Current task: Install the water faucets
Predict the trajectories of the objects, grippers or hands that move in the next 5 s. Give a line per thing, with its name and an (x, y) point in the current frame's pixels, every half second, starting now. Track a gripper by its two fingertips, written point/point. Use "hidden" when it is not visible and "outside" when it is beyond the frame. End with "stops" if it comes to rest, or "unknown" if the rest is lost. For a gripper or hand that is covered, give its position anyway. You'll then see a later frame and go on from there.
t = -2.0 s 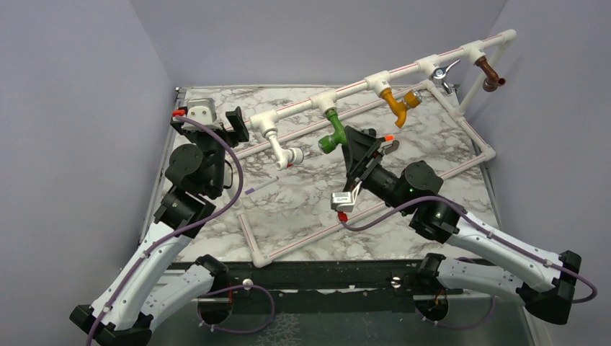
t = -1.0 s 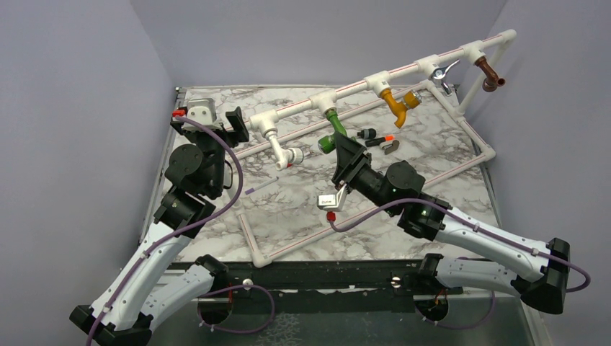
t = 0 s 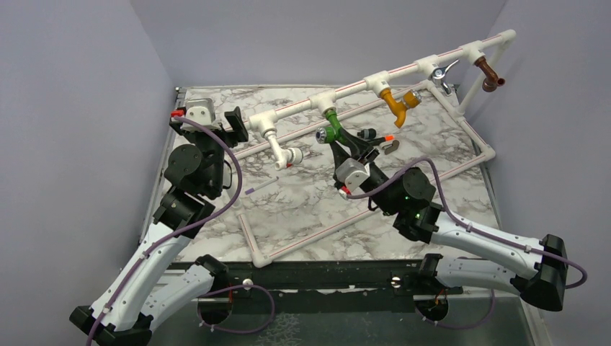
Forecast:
robot's right gripper: (329, 138)/(336, 130) (331, 128)/(341, 124) (343, 124)/(346, 126) (345, 125)/(346, 128) (350, 121)/(352, 129) (363, 125)/(369, 135) (378, 132)/(391, 135) (377, 143)/(405, 129) (367, 158)/(386, 132) (353, 150)/(361, 129) (349, 144)/(344, 131)

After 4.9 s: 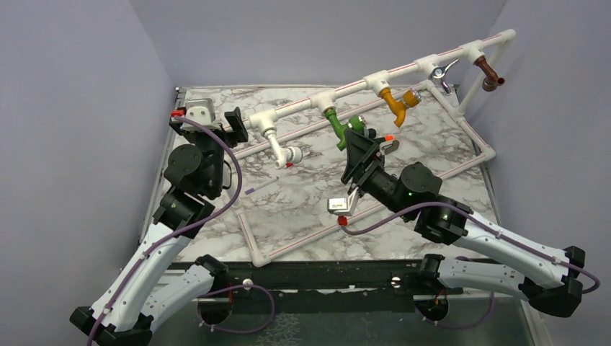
robot's right gripper: (349, 144)/(345, 131) (344, 143)/(339, 132) (341, 139)/(338, 127) (344, 129)/(344, 124) (340, 130)/(343, 124) (335, 130)/(342, 126) (337, 130)/(344, 128) (337, 126)/(340, 130) (338, 125)/(338, 130) (341, 122)/(341, 130) (355, 115)/(354, 130)

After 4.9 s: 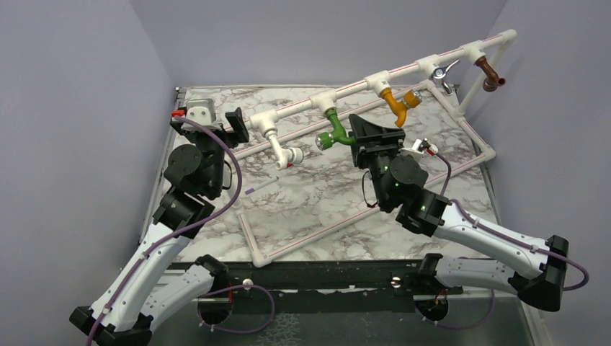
robot's right gripper: (353, 115)/(352, 131) (365, 119)/(369, 132) (370, 126)/(386, 129) (366, 137)/(389, 125) (353, 165)/(370, 137) (347, 157)/(357, 131) (345, 142)/(352, 122) (337, 137)/(340, 123) (336, 131)/(337, 127) (334, 131)/(339, 125) (334, 128)/(342, 125)

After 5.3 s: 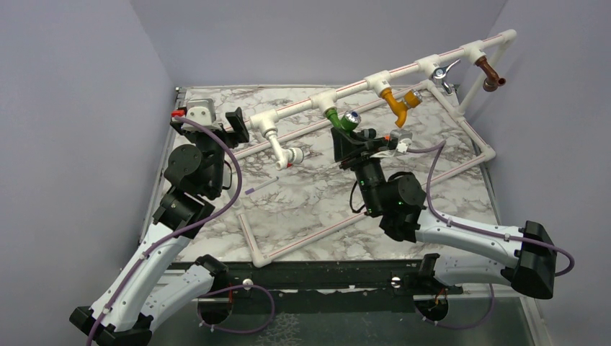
robot's right gripper: (336, 126)/(342, 126) (339, 125)/(342, 129) (340, 127)/(340, 132) (341, 127)/(341, 133) (350, 127)/(351, 142) (358, 130)/(369, 140) (370, 142)/(396, 132) (360, 164)/(379, 137) (348, 153)/(356, 130) (343, 140)/(348, 124) (343, 135)/(346, 124)

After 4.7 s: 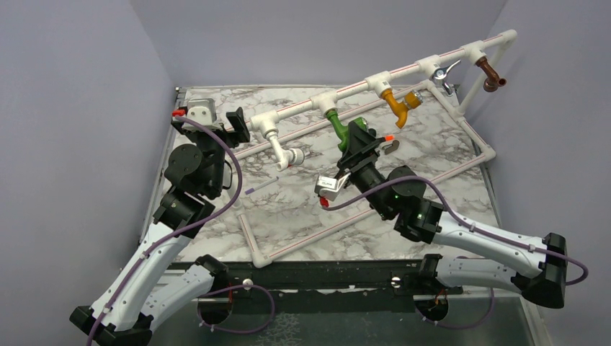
robot's right gripper: (344, 137)/(348, 123) (343, 130)/(345, 126) (341, 129)/(345, 125) (337, 131)/(344, 128) (336, 131)/(341, 131) (337, 128)/(339, 132) (337, 127)/(337, 131) (341, 124)/(340, 134) (347, 124)/(347, 140) (353, 124)/(366, 136) (364, 136)/(391, 128)

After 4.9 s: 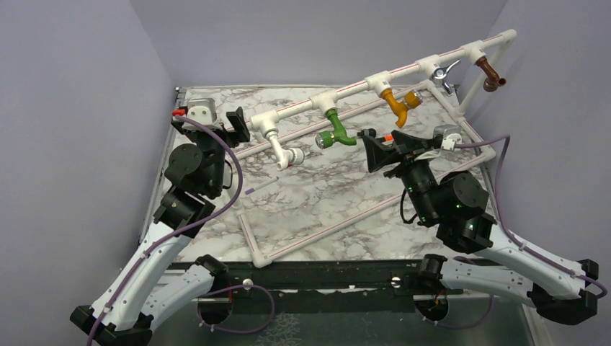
robot's right gripper: (365, 135)/(390, 130) (354, 159)/(376, 132) (341, 158)/(351, 134) (336, 143)/(345, 125) (331, 140)/(336, 128) (332, 131)/(335, 127) (331, 129)/(338, 124) (334, 125)/(340, 123) (337, 123)/(339, 126) (339, 125)/(338, 129) (333, 126)/(332, 135)

